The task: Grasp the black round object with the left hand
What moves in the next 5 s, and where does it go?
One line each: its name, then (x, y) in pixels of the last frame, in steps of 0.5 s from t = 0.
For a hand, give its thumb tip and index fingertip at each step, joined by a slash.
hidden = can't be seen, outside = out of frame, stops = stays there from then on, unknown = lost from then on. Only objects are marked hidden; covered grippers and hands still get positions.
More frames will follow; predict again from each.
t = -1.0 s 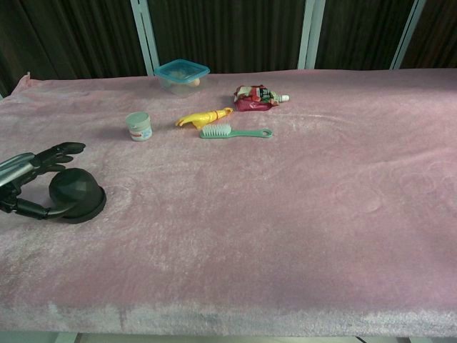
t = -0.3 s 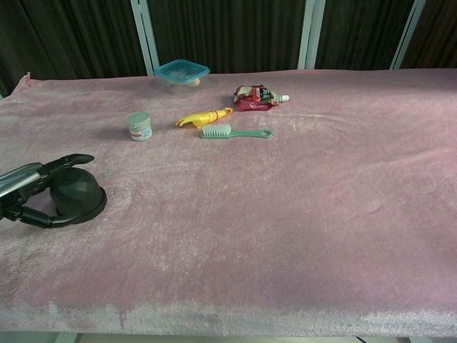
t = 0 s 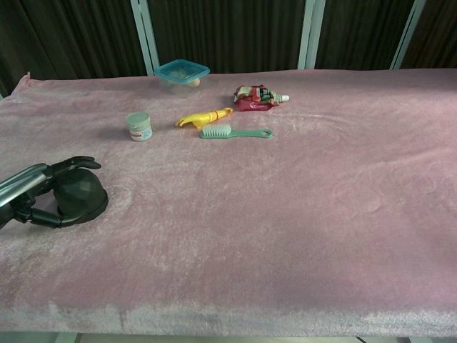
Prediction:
black dice cup: (79, 194) (81, 197) (56, 171) (47, 160) (57, 152) (45, 144) (55, 146) (76, 154) (95, 183) (96, 192) (95, 191)
black round dice tray: (84, 204) (86, 209) (62, 182) (52, 168) (67, 165) (52, 152) (62, 156) (86, 166) (99, 193) (100, 201) (99, 202)
left robot hand: (87, 211)/(101, 166) (89, 210)/(103, 176) (66, 187)/(82, 148) (57, 178)/(76, 138) (61, 163)/(81, 125) (55, 162)/(73, 120) (65, 162)/(80, 119) (82, 161)/(94, 123) (105, 196)/(115, 156) (103, 208)/(114, 159) (95, 202)/(107, 147)

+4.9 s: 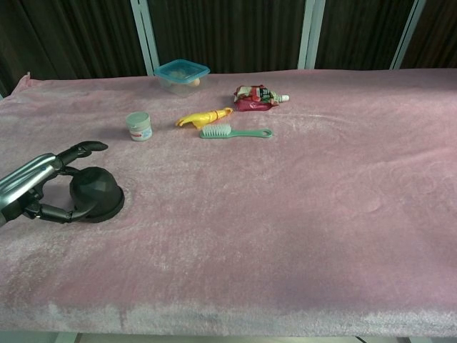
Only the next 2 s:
black dice cup: (96, 193) (94, 185) (84, 177) (48, 173) (26, 171)
left robot hand: (96, 204)/(108, 146) (93, 195)/(105, 151) (84, 187)/(95, 151) (52, 184)/(65, 150) (33, 183)/(46, 149)

